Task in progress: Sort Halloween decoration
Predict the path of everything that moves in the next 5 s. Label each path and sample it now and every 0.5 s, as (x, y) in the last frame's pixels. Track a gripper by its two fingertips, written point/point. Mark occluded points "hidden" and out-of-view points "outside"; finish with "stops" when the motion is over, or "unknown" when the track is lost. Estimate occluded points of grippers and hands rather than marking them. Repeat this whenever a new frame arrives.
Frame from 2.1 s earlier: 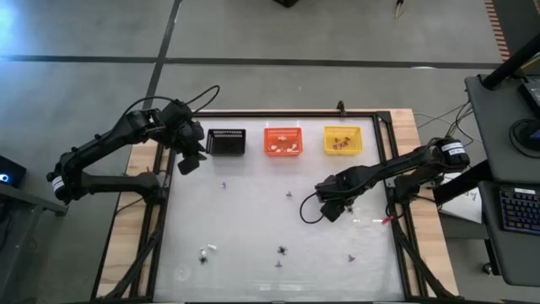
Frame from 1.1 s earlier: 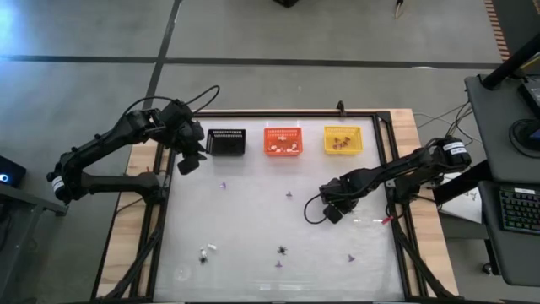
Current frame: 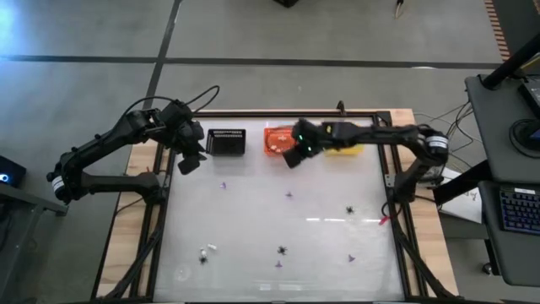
robot's left gripper: (205, 152)/(206, 159) (203, 153)/(205, 159) (200, 157)/(202, 163) (198, 165)/(200, 171) (198, 196)/(198, 202) (196, 230)/(195, 236) (192, 246)/(194, 253) (198, 258)/(201, 264) (202, 255)/(204, 262) (204, 257)/(204, 257) (206, 266)/(206, 266)
robot's right gripper: (295, 154)/(295, 154) (291, 146)/(291, 146) (290, 140)/(291, 139) (288, 140)/(293, 135) (296, 140)/(301, 135) (304, 157)/(309, 152) (301, 175)/(307, 169) (301, 182)/(307, 177) (301, 187)/(307, 181) stops

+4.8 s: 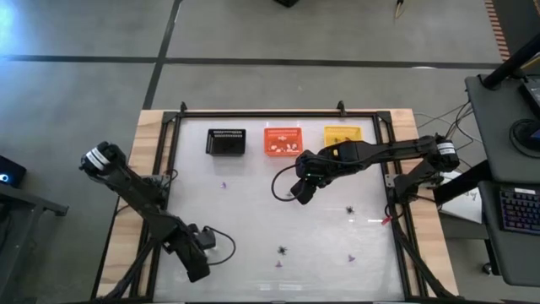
black toy spider: hidden hidden hidden (214, 258) (218, 230) (221, 203) (224, 174) hidden hidden hidden hidden
robot's left gripper: (204, 260)/(204, 260) (199, 255)/(199, 255) (201, 258)/(201, 258) (212, 259)/(212, 259) (208, 256)/(208, 256) (216, 218)/(216, 218) (220, 174)/(220, 174) (218, 147)/(218, 147) (222, 142)/(222, 142) (220, 139)/(222, 143) (217, 143)/(218, 147)
robot's right gripper: (301, 188)/(307, 182) (301, 187)/(307, 181) (292, 196)/(297, 190) (271, 227)/(273, 221) (271, 232)/(274, 227) (272, 226)/(275, 221) (273, 208)/(277, 203) (275, 190)/(279, 186) (286, 182)/(289, 177) (301, 177)/(305, 172) (306, 190)/(311, 186)

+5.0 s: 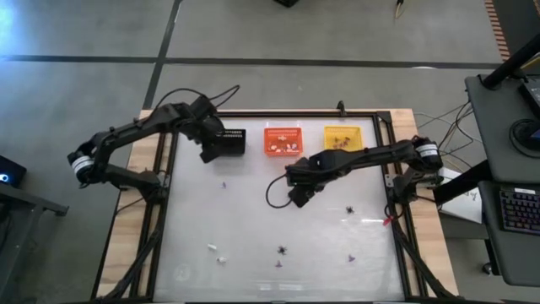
robot's right gripper: (306, 190)/(311, 186) (296, 216)/(301, 213) (313, 234)/(319, 234) (326, 252)/(333, 253) (338, 260)/(345, 260) (347, 260)/(354, 259) (352, 260)/(358, 260) (351, 255)/(357, 254) (355, 254)/(355, 254) (352, 259)/(352, 259) (337, 246)/(337, 246)

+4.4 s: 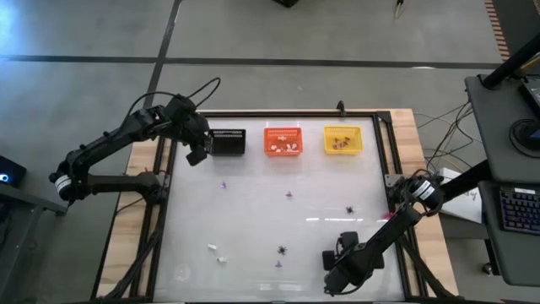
robot's left gripper: (211, 141)/(212, 145) (211, 141)/(212, 145) (212, 139)/(213, 143) (210, 134)/(212, 138) (209, 134)/(211, 137) (209, 134)/(211, 137) (210, 133)/(212, 137) (210, 133)/(212, 137) (208, 144)/(210, 147) (217, 162)/(218, 166) (228, 182)/(228, 186)
robot's right gripper: (352, 259)/(352, 259) (344, 251)/(344, 251) (322, 217)/(322, 217) (328, 168)/(328, 168) (342, 137)/(342, 137) (344, 133)/(344, 133) (343, 134)/(344, 133) (343, 136)/(346, 133) (339, 141)/(344, 138) (331, 148)/(337, 146) (325, 164)/(331, 162)

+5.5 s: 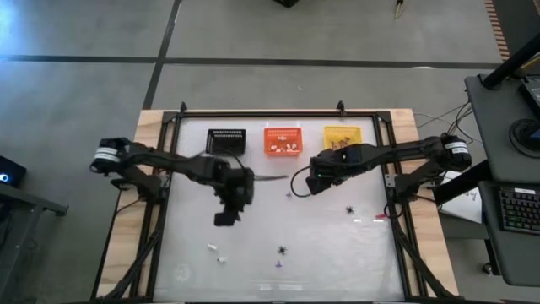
robot's left gripper: (242, 212)/(240, 220) (262, 231)/(259, 239) (277, 241)/(274, 249) (282, 245)/(278, 252) (282, 246)/(279, 254) (282, 247)/(278, 255) (286, 247)/(281, 255) (285, 250)/(281, 258) (283, 250)/(281, 253) (281, 246)/(281, 246) (264, 224)/(264, 224)
robot's right gripper: (322, 181)/(328, 179) (329, 181)/(335, 178) (329, 181)/(335, 179) (329, 187)/(335, 184) (329, 188)/(335, 185) (329, 189)/(335, 186) (328, 188)/(335, 186) (328, 188)/(335, 185) (328, 188)/(335, 185) (329, 188)/(335, 185) (333, 186)/(339, 183)

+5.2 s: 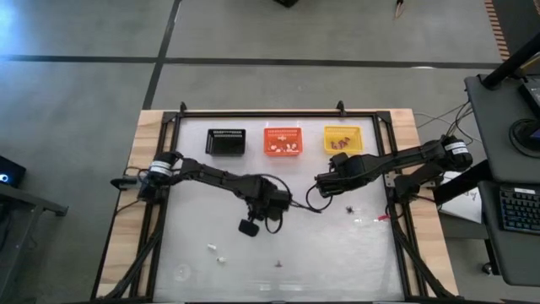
robot's left gripper: (261, 215)/(261, 215) (253, 171)/(253, 171) (236, 135)/(236, 135) (230, 141)/(230, 141) (230, 143)/(230, 145) (225, 140)/(226, 143) (219, 129)/(219, 133) (218, 130)/(218, 134) (214, 141)/(215, 145) stops
robot's right gripper: (338, 182)/(344, 179) (341, 183)/(348, 180) (340, 186)/(346, 183) (338, 185)/(344, 182) (323, 189)/(327, 184) (303, 198)/(306, 192) (291, 199)/(293, 193) (289, 194)/(291, 188) (290, 193)/(291, 191) (293, 189)/(293, 189) (314, 169)/(314, 169)

